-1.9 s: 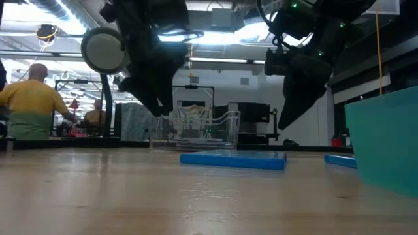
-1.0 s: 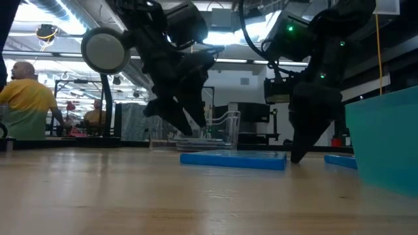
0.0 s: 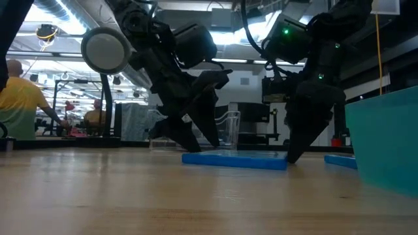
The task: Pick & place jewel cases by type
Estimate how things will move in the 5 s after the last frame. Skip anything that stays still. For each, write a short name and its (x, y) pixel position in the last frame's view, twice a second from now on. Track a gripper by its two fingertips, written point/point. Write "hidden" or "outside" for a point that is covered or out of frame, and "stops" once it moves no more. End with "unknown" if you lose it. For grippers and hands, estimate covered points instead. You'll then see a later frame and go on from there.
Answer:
blue translucent disc case: (234, 159) (237, 157) (239, 143) (234, 129) (231, 131) (226, 118) (216, 80) (206, 43) (193, 12) hidden hidden
robot's left gripper: (202, 156)/(216, 146) (208, 155)/(222, 145) (225, 117)/(237, 103) (225, 106)/(236, 91) (217, 126)/(225, 117) (220, 117)/(221, 115) (216, 67)/(217, 65) (197, 33)/(197, 31) outside outside outside
robot's right gripper: (288, 166)/(288, 166) (286, 165)/(286, 165) (285, 165)/(284, 165) (272, 164)/(272, 164) (274, 165)/(274, 165) (276, 164)/(276, 165) (271, 119)/(271, 120) (269, 88)/(269, 89) (270, 83)/(270, 83) stops

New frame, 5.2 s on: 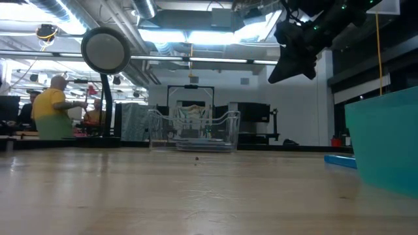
robot's right gripper: (269, 83)/(269, 84) (269, 84)/(269, 84) (269, 84)/(270, 84) (269, 84)/(269, 84) (269, 80)/(269, 81) (259, 56)/(259, 56) outside outside outside outside outside

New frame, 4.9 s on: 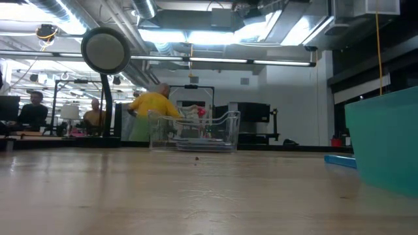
blue translucent disc case: hidden (277, 1) hidden (396, 7) (408, 57) (410, 84) (404, 94) (404, 100) (408, 115) (402, 157) (400, 174)

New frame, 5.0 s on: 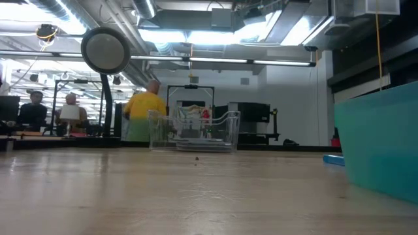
blue translucent disc case: (362, 162) (362, 162) (362, 162) (362, 162) (361, 162) (329, 163) (268, 161) (232, 159) stops
robot's left gripper: outside outside outside outside outside outside outside outside (141, 46)/(145, 42) (143, 78)/(147, 74) (152, 112)/(163, 100)
robot's right gripper: outside outside (378, 157)/(378, 157) (321, 153)/(320, 153) (368, 161)/(368, 161) (313, 166)/(313, 166) (225, 164)/(225, 164) (201, 126)/(201, 127) (251, 125)/(251, 125) (305, 149)/(305, 149) (292, 163)/(292, 163)

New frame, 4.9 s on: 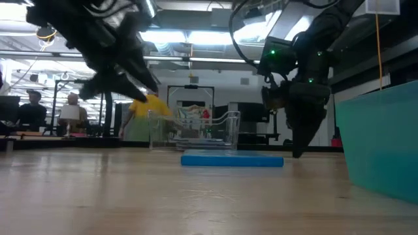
blue translucent disc case: (232, 159) (232, 159) (231, 156) (226, 144) (228, 131) (224, 131) (214, 119) (204, 64) (195, 9) hidden hidden
robot's left gripper: (146, 100)/(154, 91) (168, 135)/(183, 119) (186, 159)/(202, 142) (196, 147)/(211, 132) (213, 118)/(225, 99) (200, 133)/(209, 123) (206, 114)/(208, 112) (199, 56)/(200, 54) outside outside outside
robot's right gripper: (294, 159)/(294, 159) (285, 167)/(285, 167) (269, 168)/(269, 168) (271, 172)/(271, 172) (260, 169)/(260, 169) (260, 169)/(260, 169) (276, 159)/(276, 159) (279, 117)/(279, 117) (279, 57)/(279, 57) outside outside

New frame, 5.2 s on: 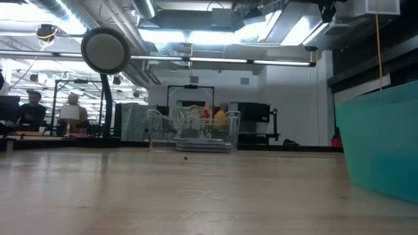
robot's right gripper: outside outside outside (296, 1)/(296, 1) (296, 2)/(296, 2) (297, 2)/(297, 2) outside outside outside outside outside

